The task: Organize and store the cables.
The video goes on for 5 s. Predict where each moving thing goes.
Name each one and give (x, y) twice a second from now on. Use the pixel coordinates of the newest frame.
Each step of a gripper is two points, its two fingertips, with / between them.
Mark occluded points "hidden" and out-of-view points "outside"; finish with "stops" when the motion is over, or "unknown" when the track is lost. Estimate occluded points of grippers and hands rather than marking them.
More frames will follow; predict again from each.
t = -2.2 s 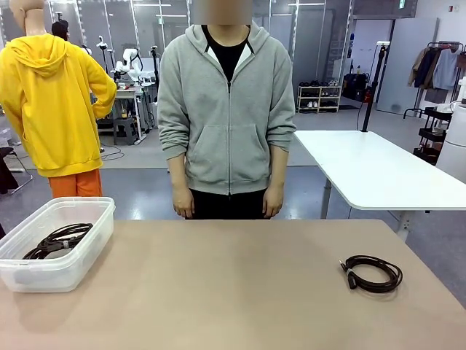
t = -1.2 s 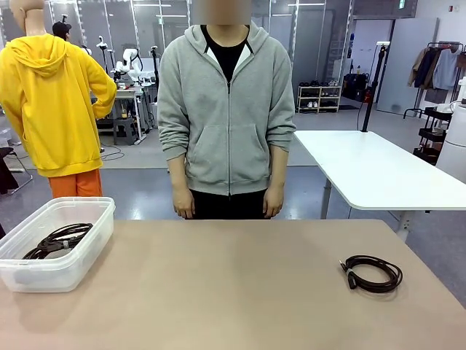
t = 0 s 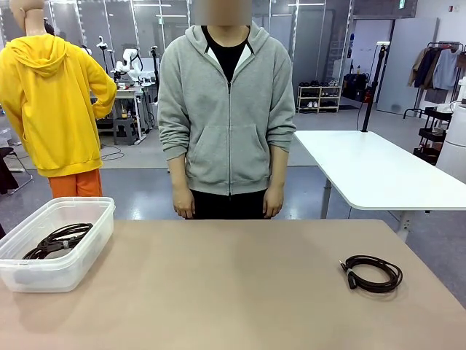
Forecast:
coiled black cable: (372, 274) (372, 274) (372, 274) (372, 274) (372, 274) (372, 274) (372, 274) (361, 271) (330, 264) (286, 252) (247, 281)
robot's right gripper: outside (433, 239)/(445, 270) (371, 271)/(367, 292) (371, 274)/(368, 294) (372, 265)/(349, 270) (361, 266)/(334, 268) (346, 281)/(343, 281) (346, 279)/(342, 279) (336, 272)/(330, 274) (282, 262)/(278, 265) (248, 296)/(246, 301)

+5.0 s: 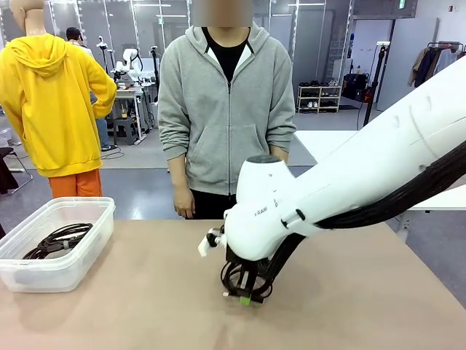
robot's left gripper: outside outside outside (11, 204)/(47, 181) (103, 232)/(130, 208) (118, 235)/(141, 212) (182, 259)/(197, 233) (237, 282)/(238, 254) (238, 289)/(240, 262) (245, 305)/(245, 277) (248, 320)/(248, 300)
robot's right gripper: (248, 296)/(246, 301) (256, 286)/(249, 311) (293, 257)/(287, 283) (398, 243)/(403, 265) outside outside stops

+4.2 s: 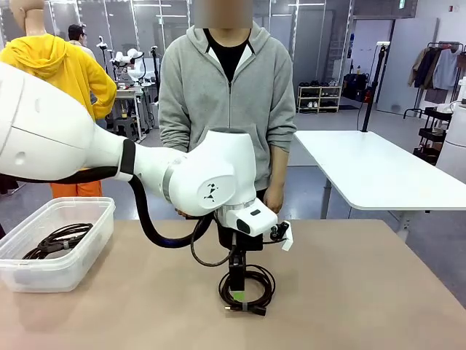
coiled black cable: (247, 289) (247, 290) (247, 290) (247, 295) (233, 244) (210, 203) (143, 197) (77, 192) (51, 195) (53, 208) (59, 228)
robot's left gripper: (240, 296)/(242, 268) (245, 313)/(245, 286) (250, 317)/(250, 312) (249, 314)/(249, 312) (246, 297)/(246, 291) (213, 219)/(215, 214) (95, 204)/(99, 199) (31, 213)/(36, 208) (35, 212)/(39, 208) (44, 228)/(47, 224) (54, 241)/(61, 227)

